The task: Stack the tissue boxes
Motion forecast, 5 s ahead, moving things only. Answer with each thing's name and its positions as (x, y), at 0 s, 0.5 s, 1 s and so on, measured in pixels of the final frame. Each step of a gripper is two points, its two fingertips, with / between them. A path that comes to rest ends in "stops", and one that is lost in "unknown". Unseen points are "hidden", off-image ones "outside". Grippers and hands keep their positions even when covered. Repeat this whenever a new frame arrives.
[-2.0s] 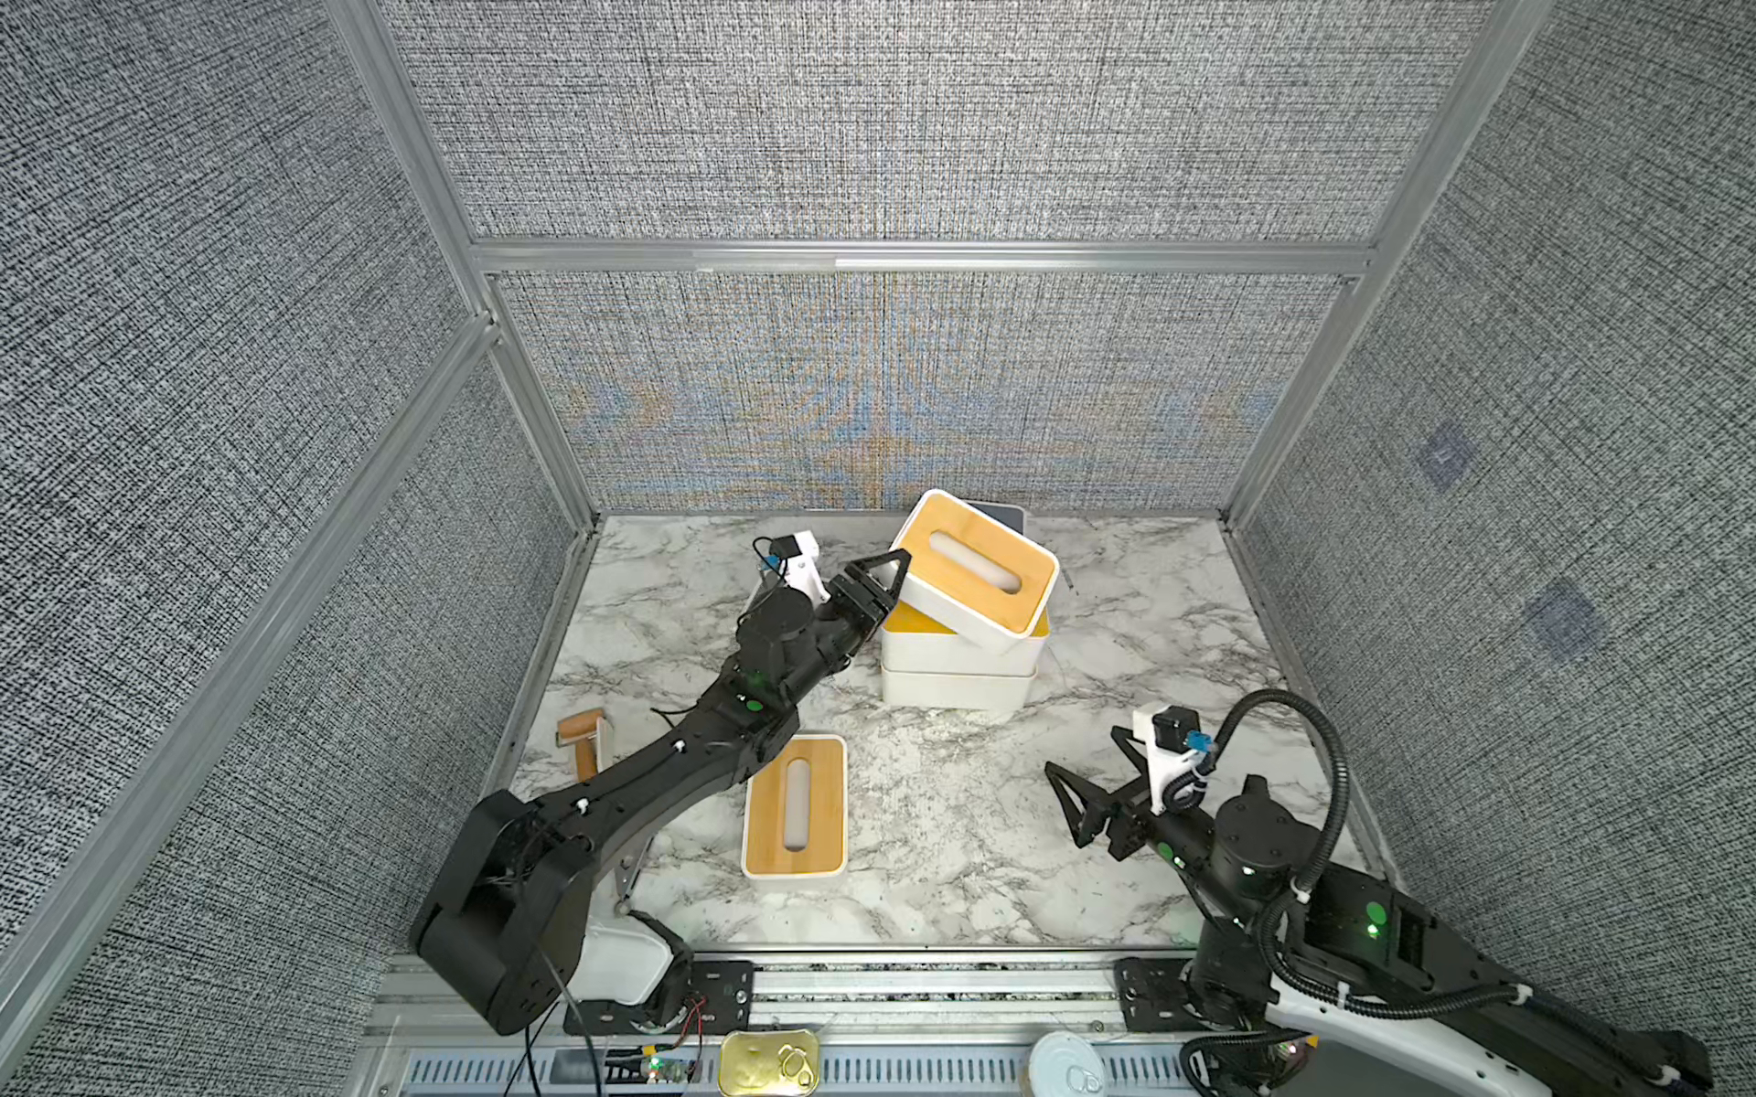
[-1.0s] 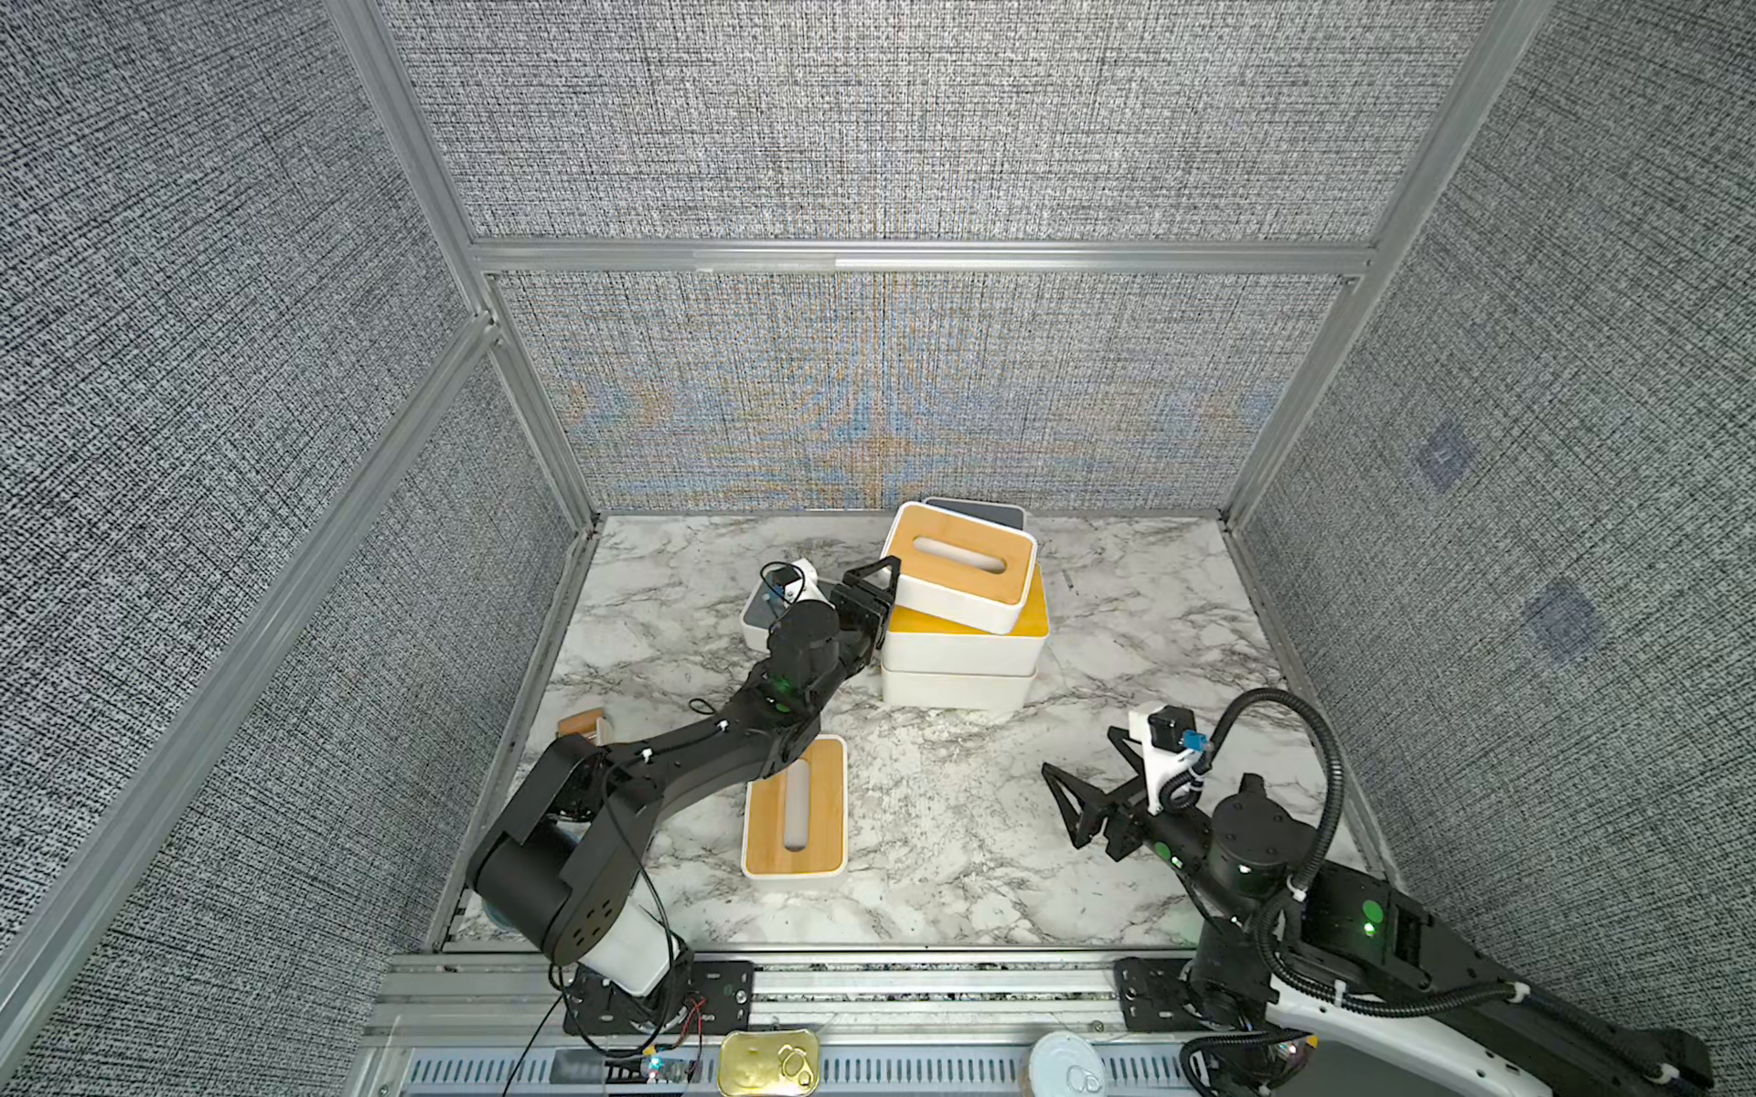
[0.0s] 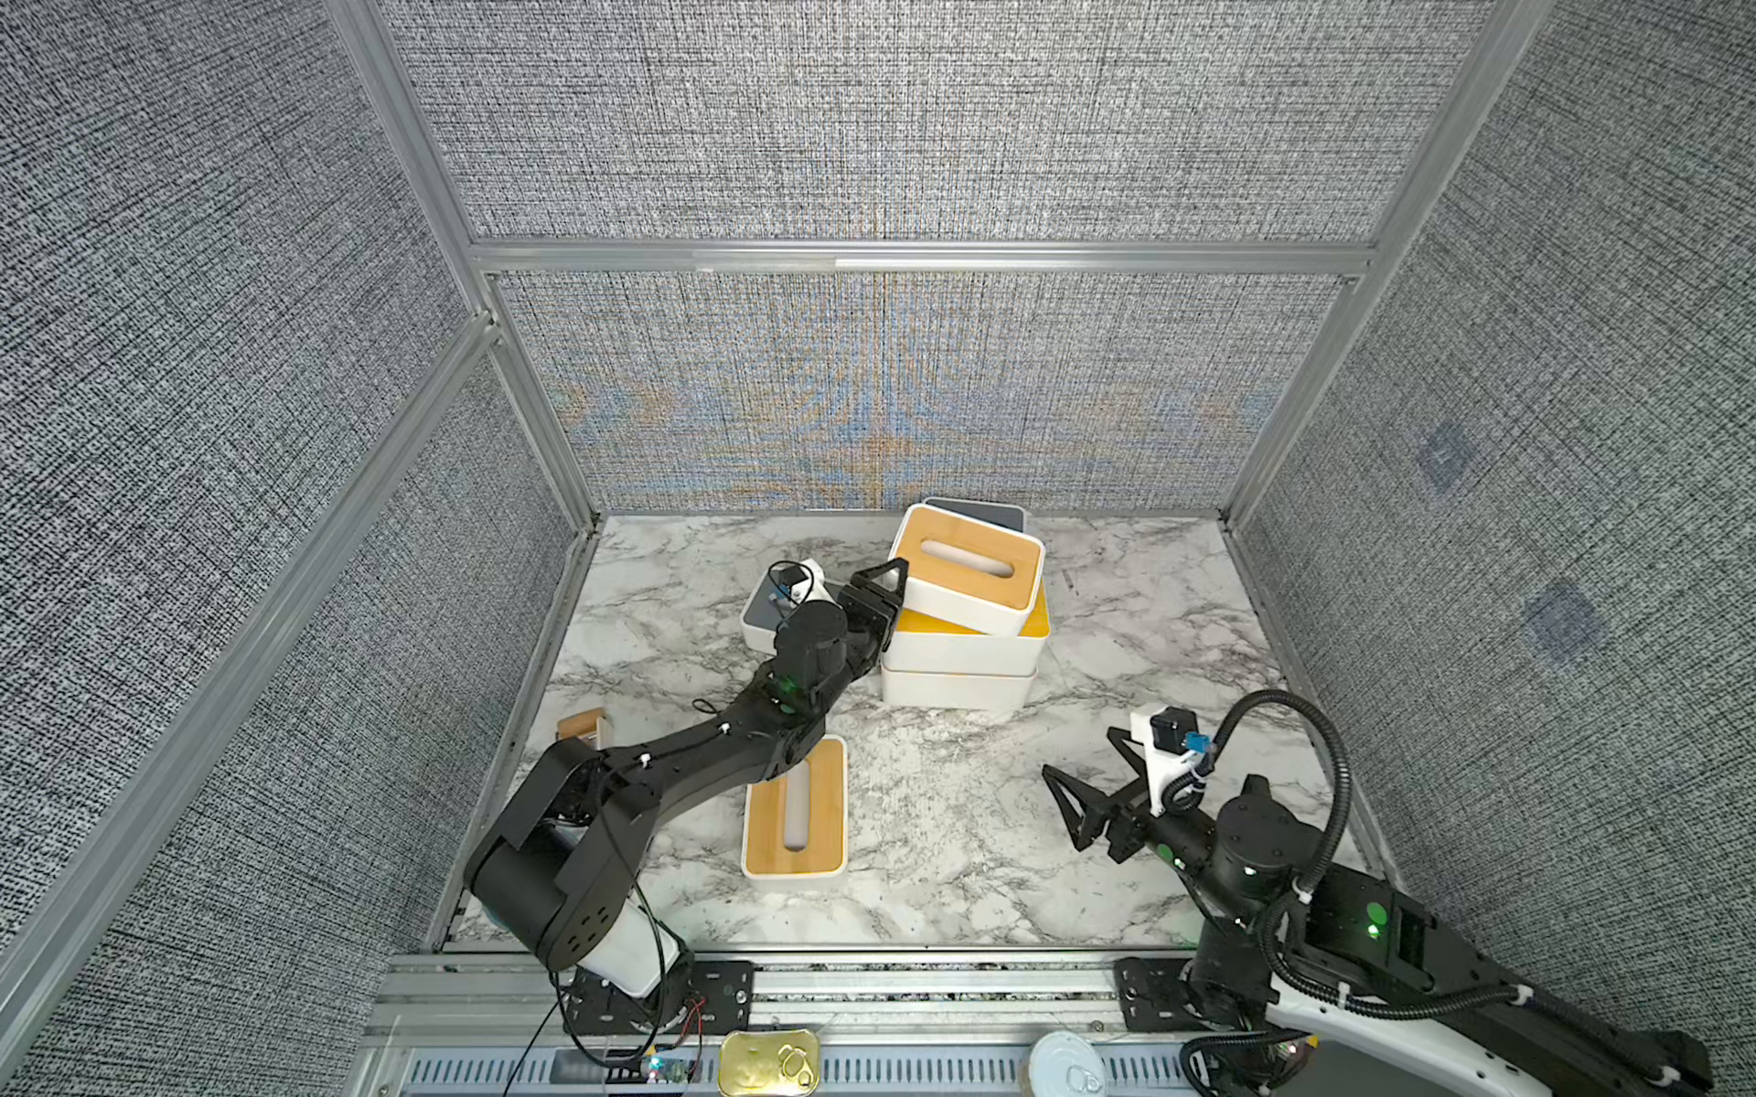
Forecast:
robot's left gripper: (895, 593)/(904, 563) (895, 591)/(905, 561) (896, 590)/(906, 560) (893, 593)/(906, 561) (893, 598)/(913, 563) (888, 604)/(915, 569) (874, 610)/(913, 570) (827, 563)/(886, 535) (847, 541)/(908, 535) (862, 560)/(919, 560) (878, 572)/(928, 569)
robot's right gripper: (1043, 769)/(1105, 734) (1043, 769)/(1105, 734) (1044, 770)/(1105, 734) (1044, 769)/(1106, 734) (1044, 769)/(1106, 733) (1045, 769)/(1107, 733) (1044, 769)/(1106, 734) (1042, 727)/(1109, 705) (1025, 577)/(1095, 597) (991, 571)/(1052, 592) (979, 571)/(1038, 589)

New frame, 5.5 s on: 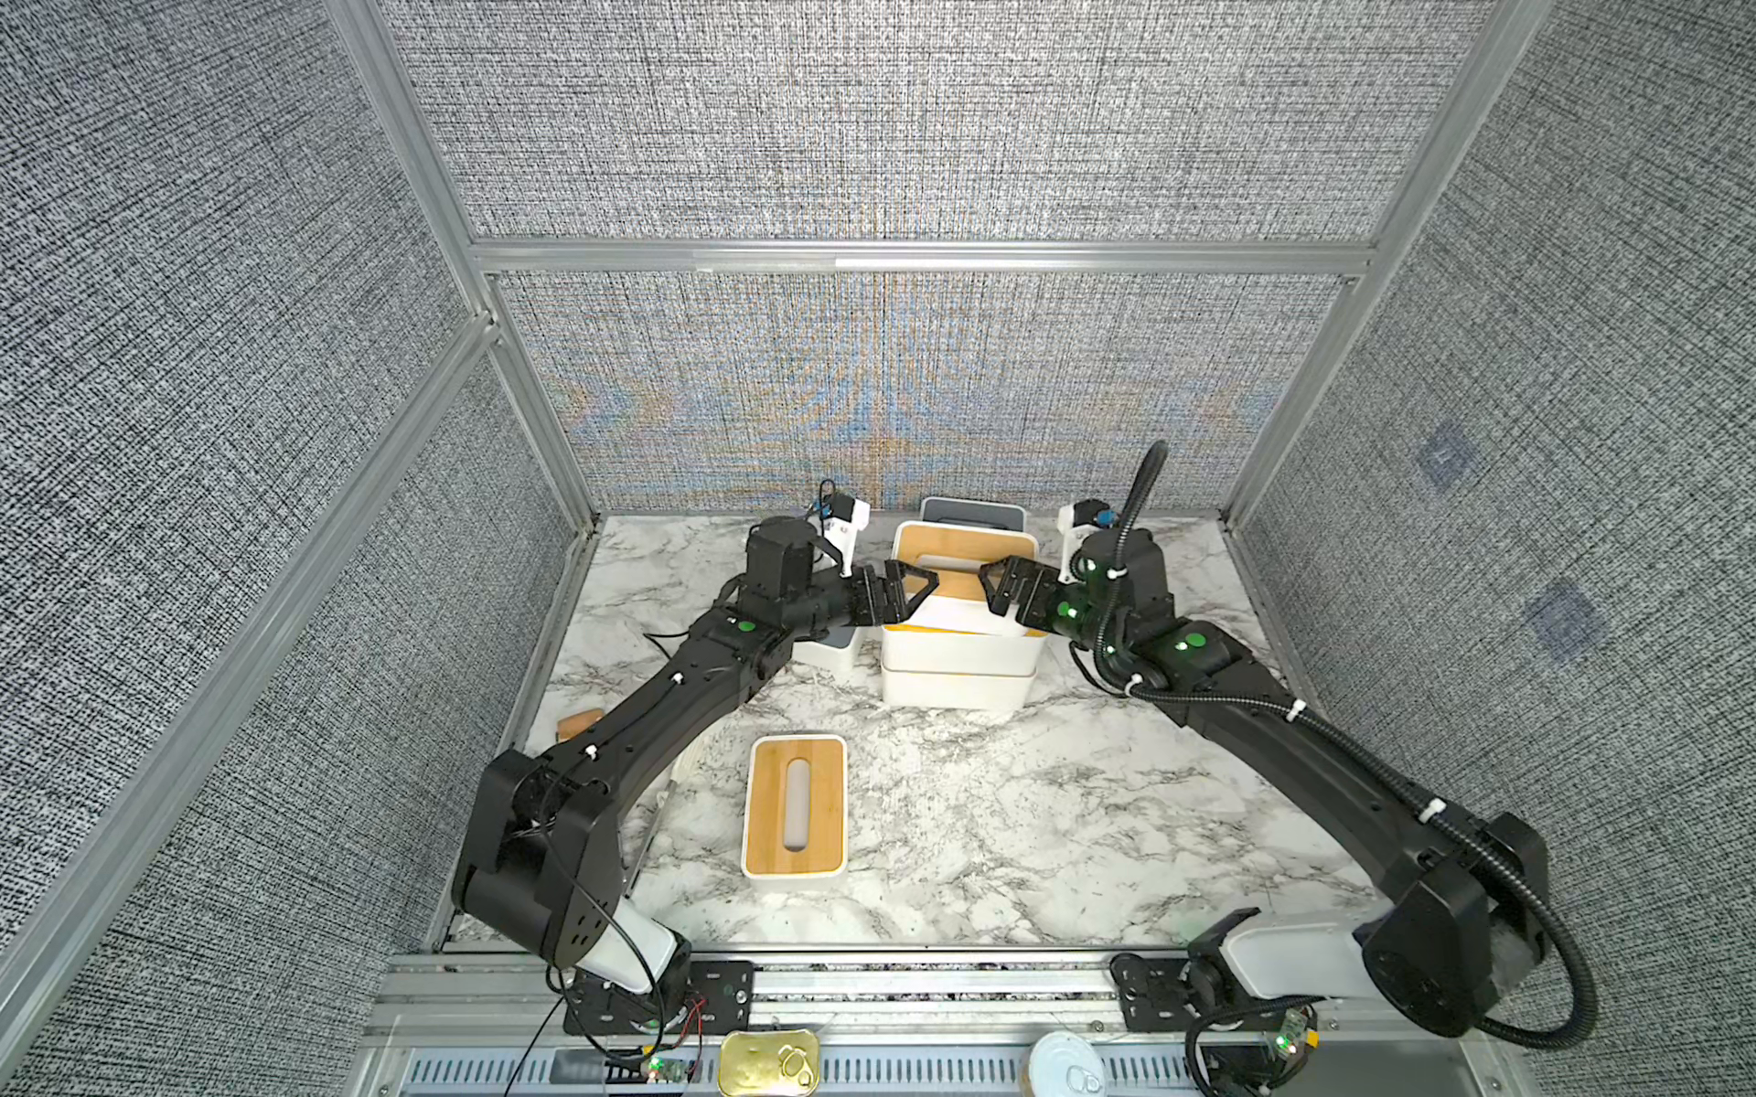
white tissue box with wooden lid: (796, 804) (796, 804) (796, 804) (796, 804) (796, 803) (796, 800) (803, 800) (826, 791) (859, 775) (889, 787) (892, 787)
robot's left gripper: (889, 584)/(937, 580) (889, 582)/(937, 580) (805, 637)/(866, 640) (741, 748)/(807, 737) (749, 794)/(801, 781) (753, 806)/(793, 796) (758, 797)/(792, 790) (785, 778)/(817, 775) (822, 749)/(851, 755) (854, 751)/(882, 767) (857, 749)/(885, 768)
robot's right gripper: (982, 570)/(1040, 587) (981, 570)/(1039, 585) (1009, 559)/(1069, 573) (1006, 647)/(1071, 648) (996, 708)/(1059, 700) (995, 708)/(1059, 698) (988, 708)/(1052, 697) (963, 719)/(1023, 700) (923, 741)/(975, 721) (916, 733)/(967, 716) (917, 738)/(960, 725)

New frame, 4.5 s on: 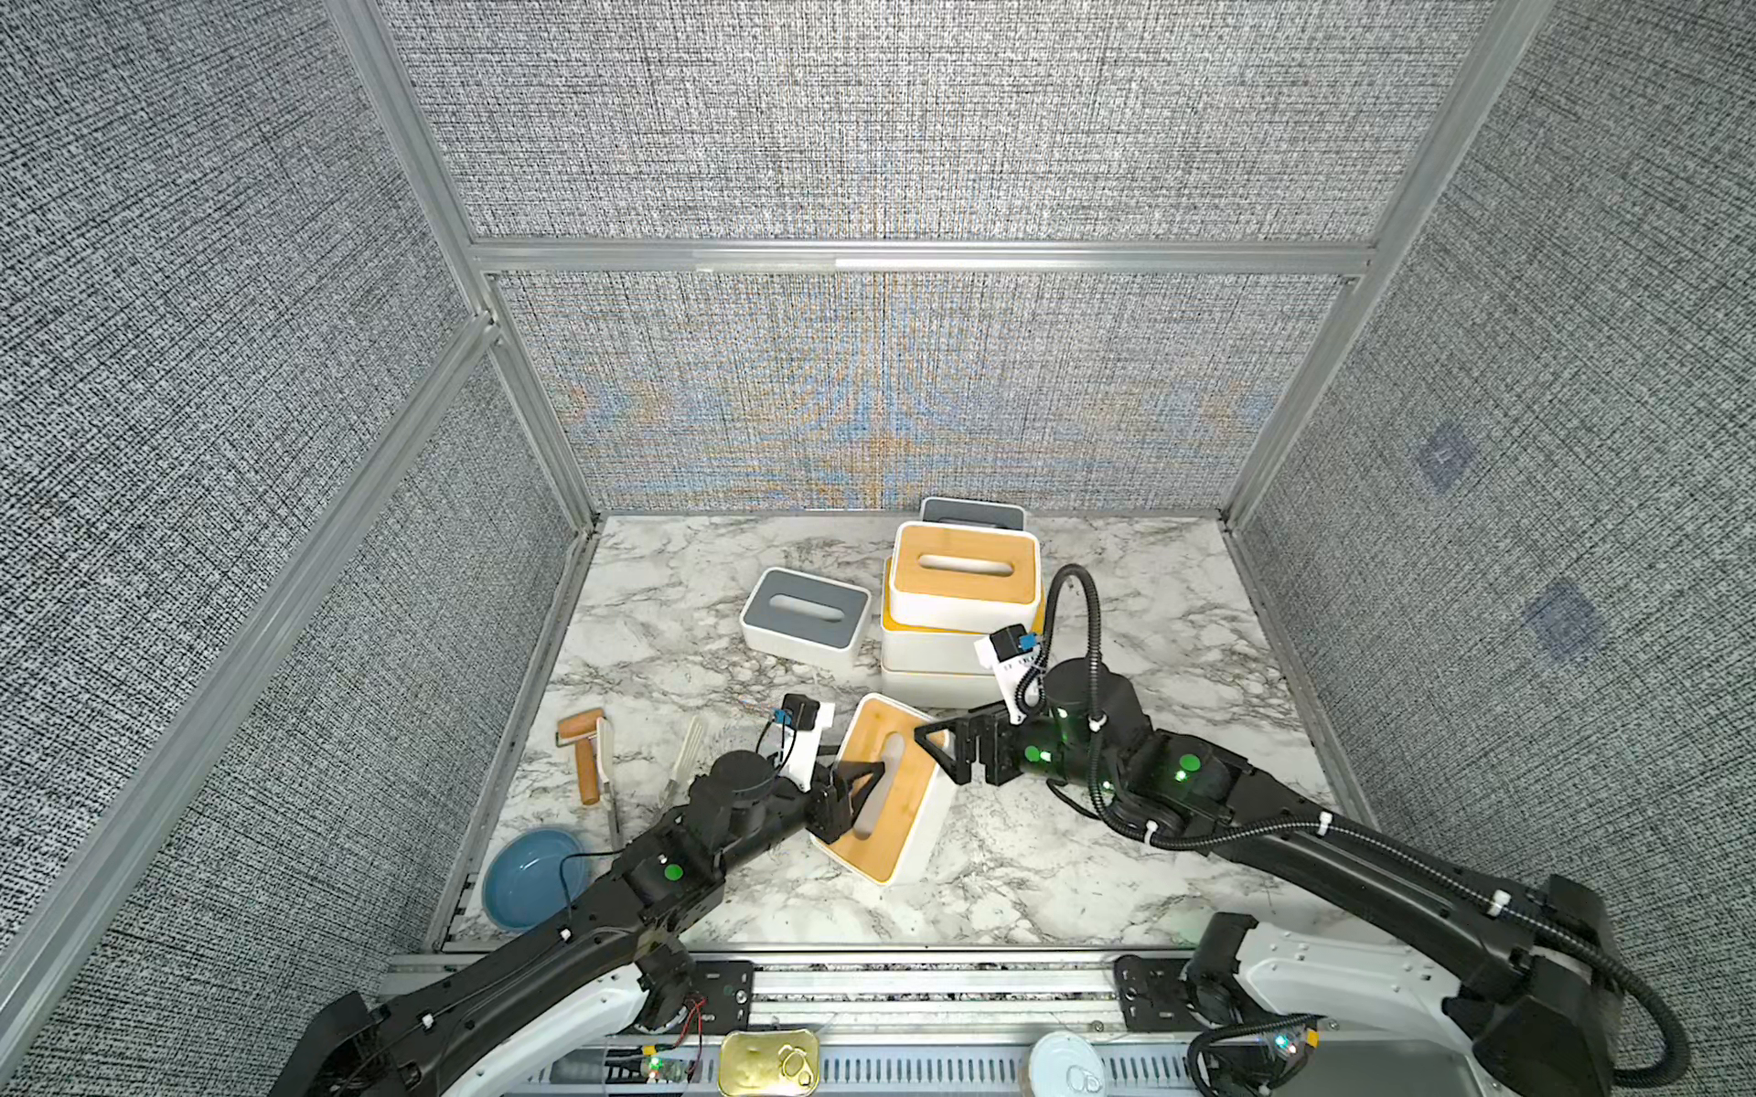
white tissue box with wooden lid: (889, 787) (892, 787) (892, 787) (892, 787) (895, 787) (895, 784) (903, 776) (900, 648) (964, 519) (976, 523) (976, 529)
robot's left gripper: (854, 751)/(882, 767) (857, 749)/(885, 768) (853, 748)/(882, 768) (854, 748)/(882, 768) (855, 746)/(883, 766) (854, 742)/(883, 762) (830, 730)/(877, 757) (797, 741)/(847, 771) (807, 697)/(861, 723) (763, 633)/(843, 667) (758, 644)/(835, 671)
robot's right gripper: (916, 733)/(967, 716) (917, 738)/(960, 725) (919, 742)/(952, 732) (914, 747)/(946, 739) (919, 743)/(944, 740) (920, 741)/(947, 736) (928, 737)/(957, 731) (946, 610)/(974, 613) (1030, 490)/(1046, 517) (1040, 502)/(1049, 533) (1029, 522)/(1034, 553)

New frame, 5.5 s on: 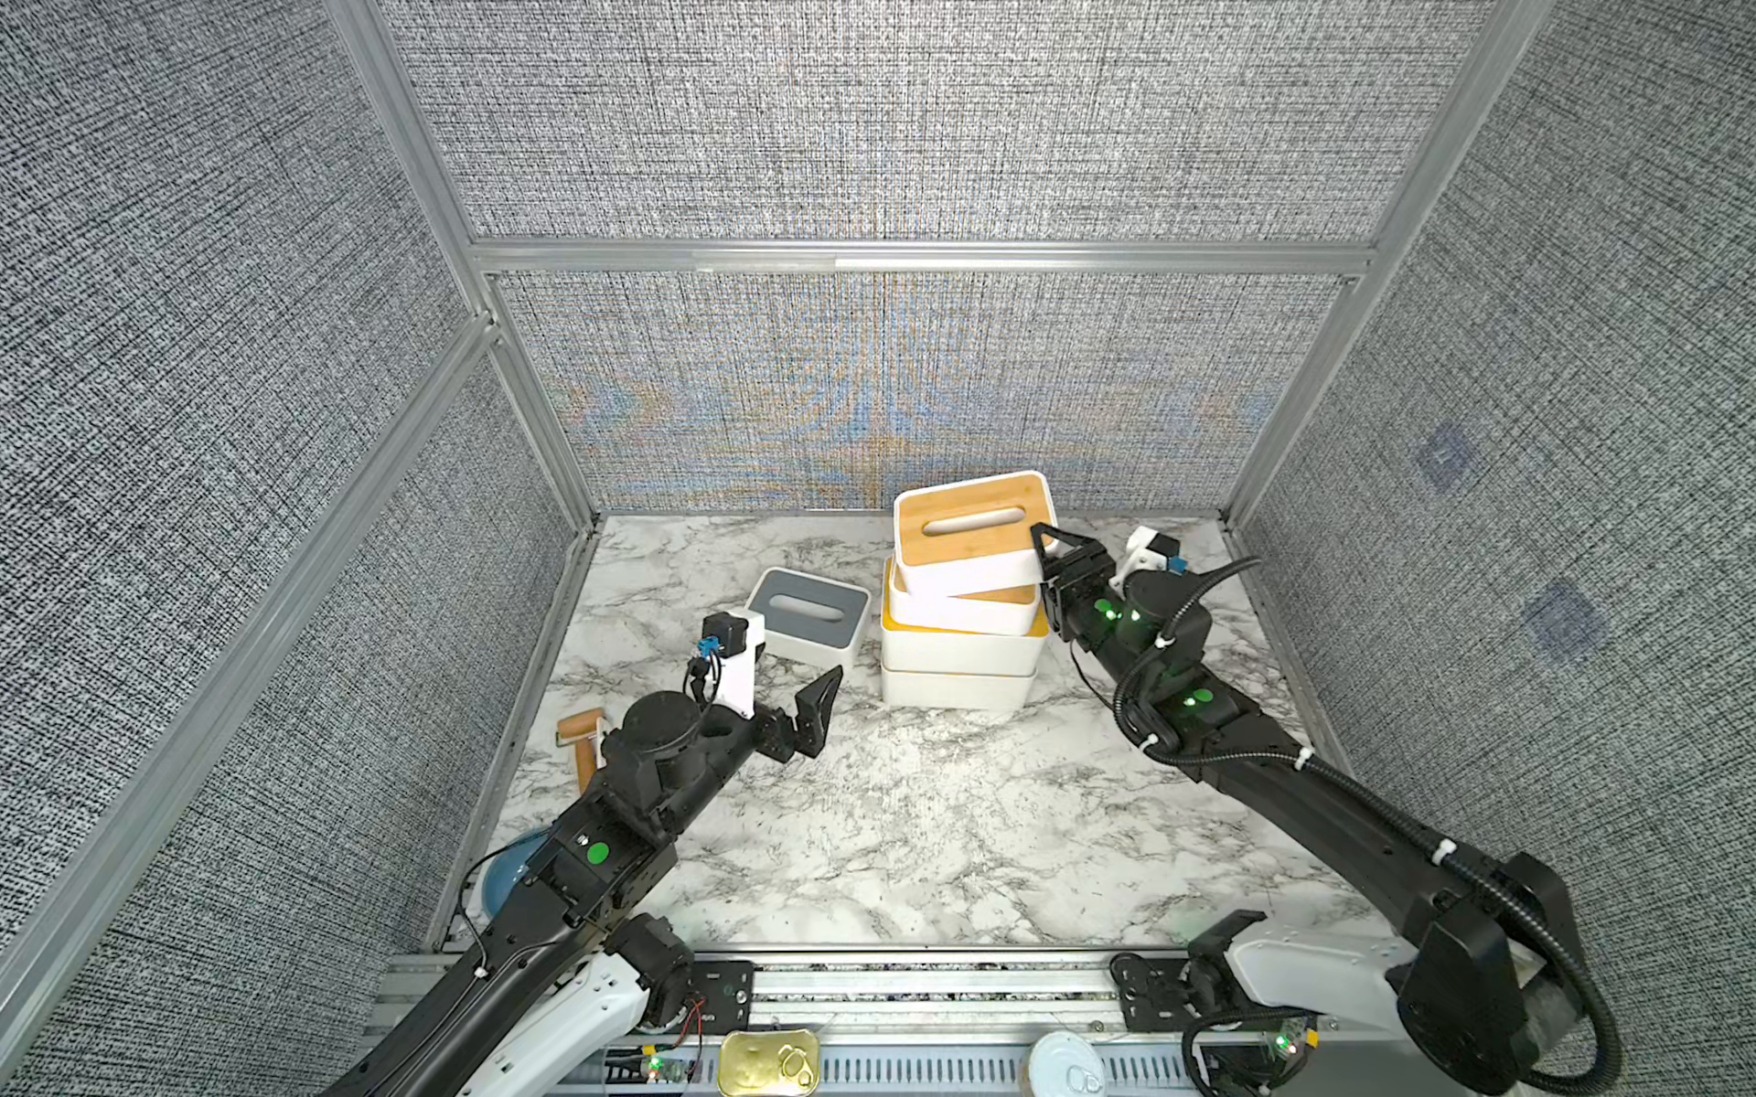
robot's left gripper: (766, 642)/(840, 670) (767, 642)/(841, 670) (768, 642)/(842, 671) (768, 643)/(842, 671) (769, 643)/(842, 671) (769, 643)/(842, 671) (775, 644)/(847, 673) (814, 606)/(881, 636) (853, 542)/(923, 559) stops

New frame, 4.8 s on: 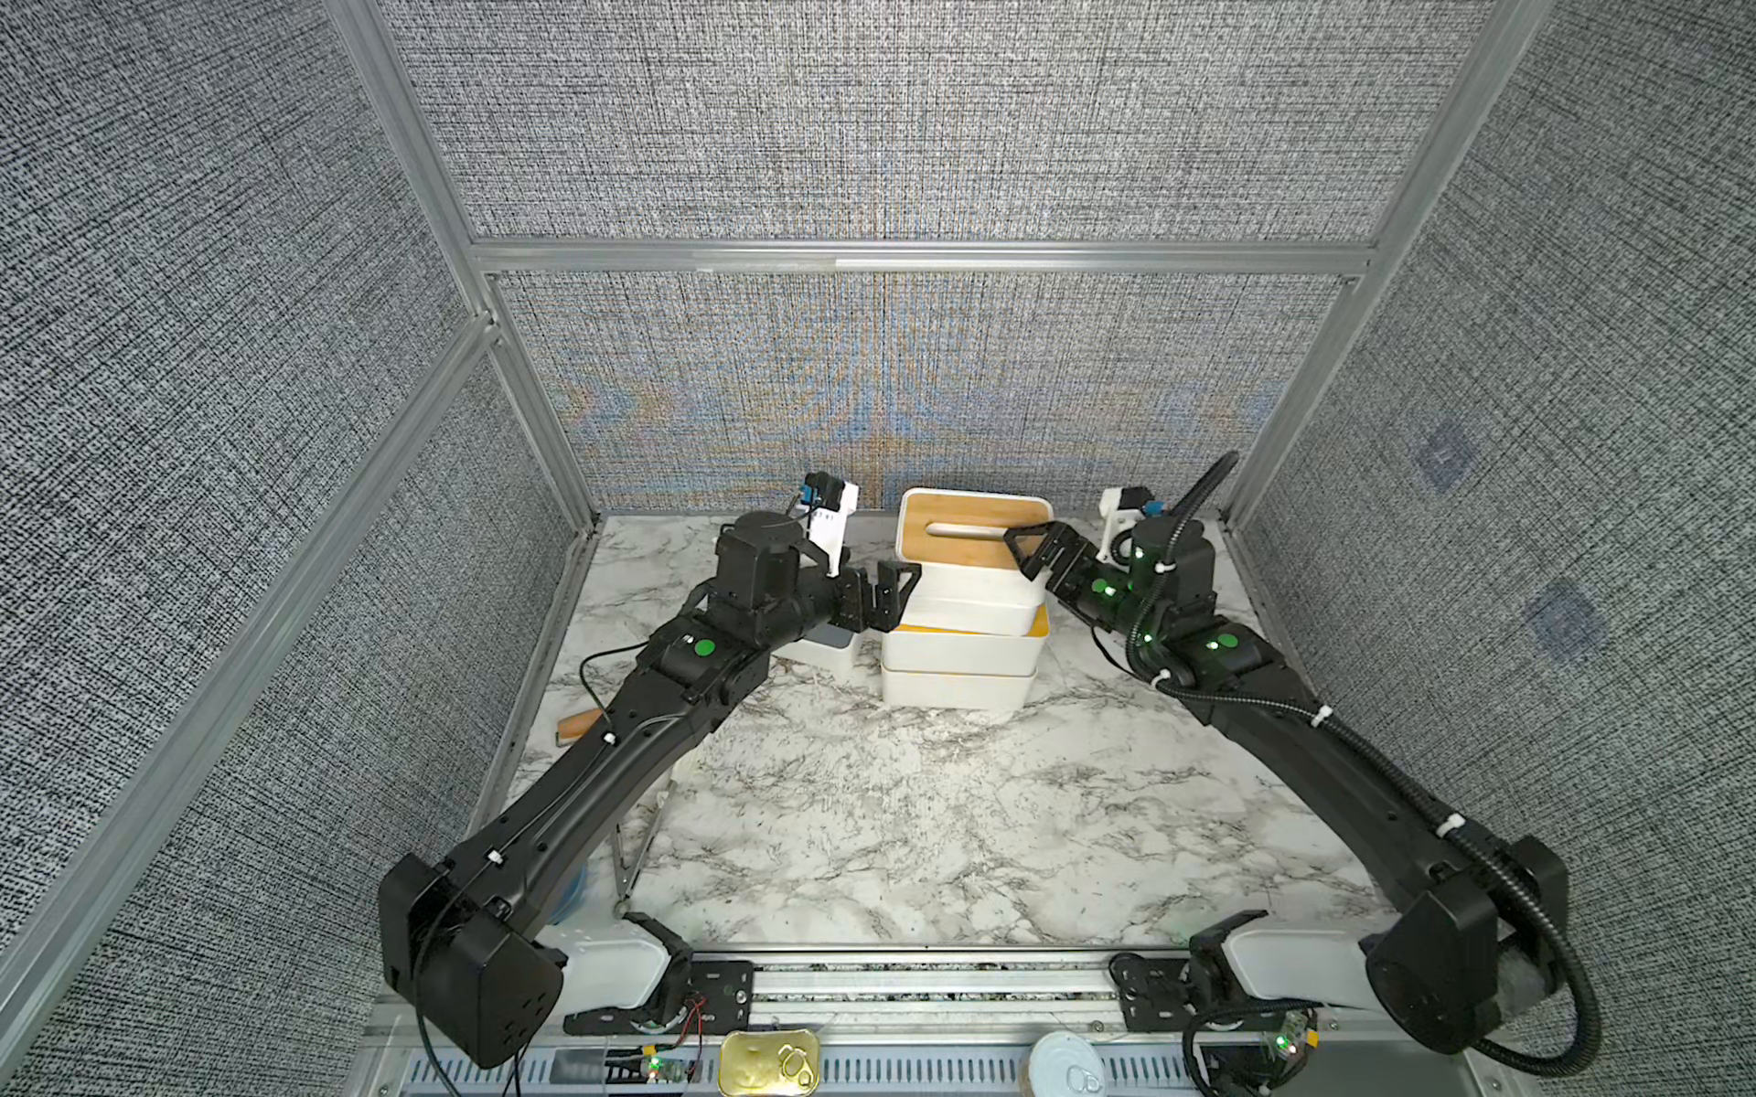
white tissue box with grey lid: (807, 620) (807, 620) (807, 620) (807, 620) (807, 620) (805, 630) (804, 644) (806, 656) stops
robot's left gripper: (851, 553)/(918, 570) (856, 557)/(922, 576) (798, 554)/(867, 562) (752, 545)/(818, 540) (739, 593)/(800, 597) (733, 608)/(791, 614) (737, 634)/(794, 650) (739, 622)/(799, 612) (736, 681)/(783, 650) (743, 683)/(781, 652) (750, 684)/(777, 661)
robot's right gripper: (1007, 533)/(1046, 567) (1005, 533)/(1044, 567) (1028, 520)/(1070, 553) (1055, 594)/(1108, 618) (1068, 664)/(1125, 673) (1061, 668)/(1117, 673) (1056, 673)/(1111, 677) (1054, 677)/(1108, 679) stops

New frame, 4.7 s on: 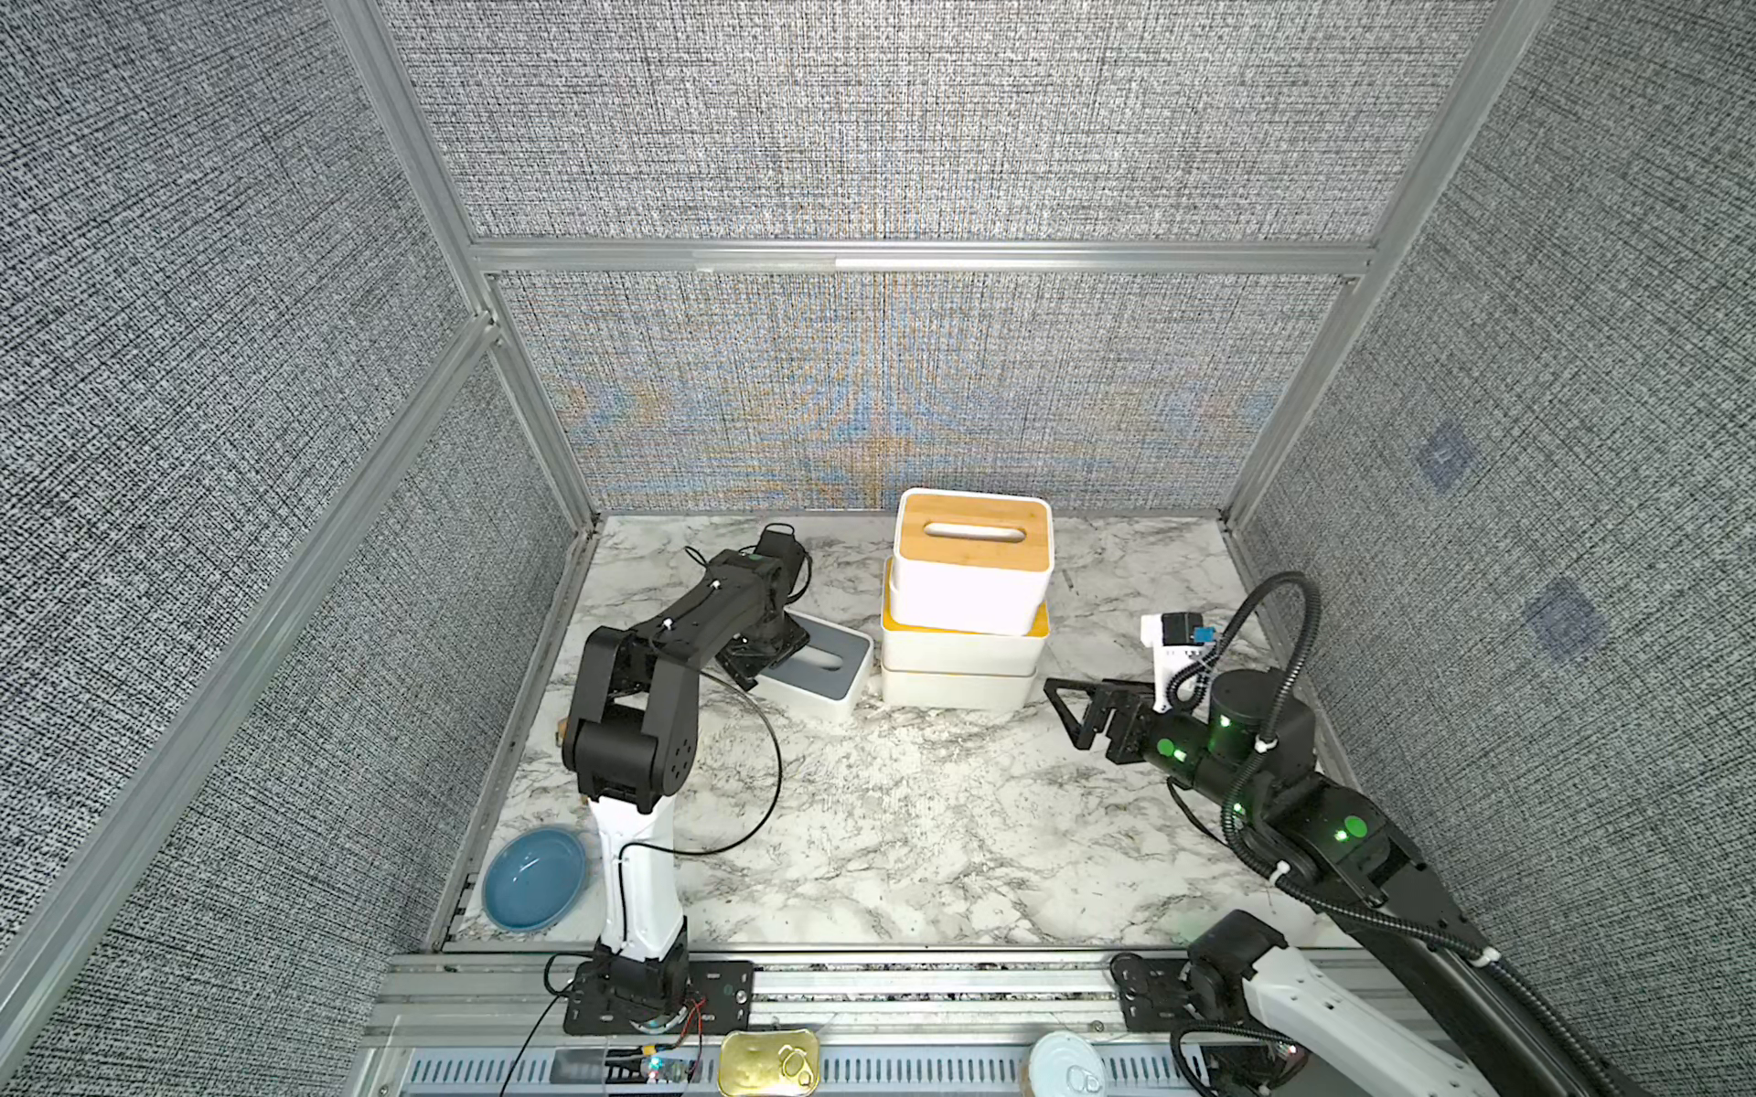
white tissue box with grey lid: (809, 664) (809, 670) (798, 672) (796, 674) (835, 685) (864, 695) (874, 701) (877, 700) (880, 698) (899, 692) (934, 643)
robot's left gripper: (747, 685)/(784, 655) (751, 685)/(777, 662) (733, 683)/(760, 659) (727, 685)/(754, 658) (775, 680)/(800, 659) (812, 689)/(837, 671) (823, 692)/(848, 674) (822, 694)/(847, 676) (819, 689)/(845, 672) (802, 677)/(843, 658) (768, 677)/(822, 662)
robot's right gripper: (1046, 683)/(1099, 684) (1045, 682)/(1097, 682) (1039, 687)/(1091, 685) (1012, 705)/(1060, 694) (927, 762)/(969, 726) (907, 765)/(950, 724) (906, 752)/(947, 722) (913, 747)/(941, 727) (914, 747)/(941, 727) (936, 741)/(963, 720) (968, 709)/(994, 690)

